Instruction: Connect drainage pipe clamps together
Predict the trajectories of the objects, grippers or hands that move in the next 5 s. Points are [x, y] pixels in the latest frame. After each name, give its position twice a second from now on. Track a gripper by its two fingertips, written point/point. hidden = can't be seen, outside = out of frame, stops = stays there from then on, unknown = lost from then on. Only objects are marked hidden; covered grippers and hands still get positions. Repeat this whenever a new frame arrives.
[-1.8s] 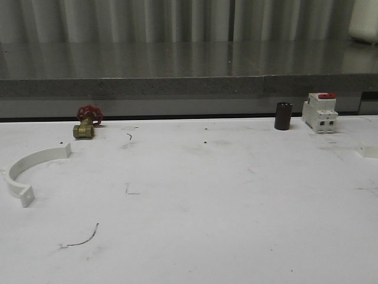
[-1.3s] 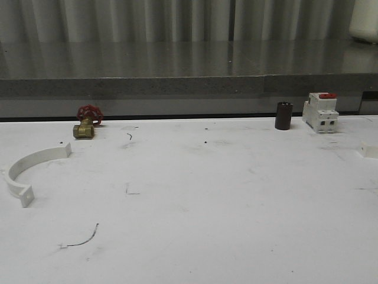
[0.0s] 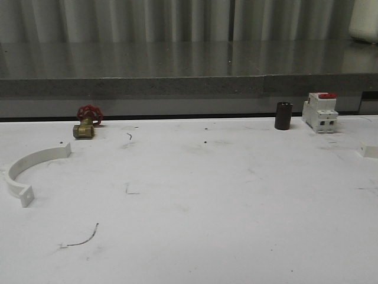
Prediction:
white half-ring pipe clamp: [33, 172] [33, 172] [33, 172] [33, 172] [33, 172] [37, 171] [87, 145] [175, 129] [209, 137] [208, 151] [207, 165]
robot's left gripper: outside outside outside outside/[17, 155] [2, 173]/[29, 175] [12, 177]/[23, 178] [48, 152]/[57, 153] [161, 120]/[171, 121] [189, 147]/[199, 147] [181, 162]/[191, 162] [180, 168]/[192, 168]

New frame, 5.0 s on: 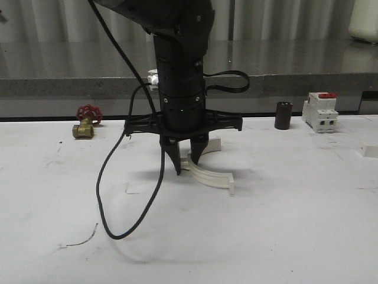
robot's left gripper: [180, 168]/[192, 168] [176, 159]/[199, 159] [167, 21]/[189, 23] outside outside outside outside stops

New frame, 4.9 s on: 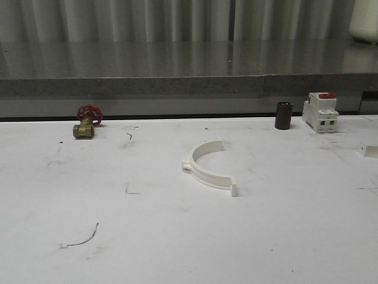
white half-ring pipe clamp: [372, 151] [371, 149] [341, 94] [286, 68] [260, 85] [256, 123] [252, 150] [249, 164] stops
robot's right gripper: outside outside [376, 99]/outside [289, 58]/[304, 57] [282, 97]/[298, 96] [271, 129]/[285, 129] [265, 149]/[279, 149] [260, 164]/[274, 164] [259, 164]/[273, 164] [257, 165]/[276, 165] [260, 121]/[280, 121]

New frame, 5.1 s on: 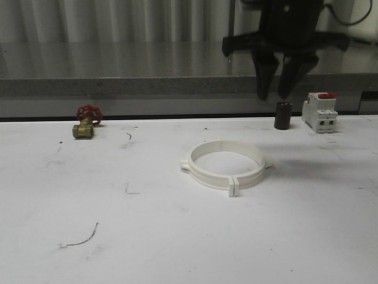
robot's right gripper: [263, 92]/[283, 91] [322, 23]/[346, 19] outside outside outside outside outside outside stops

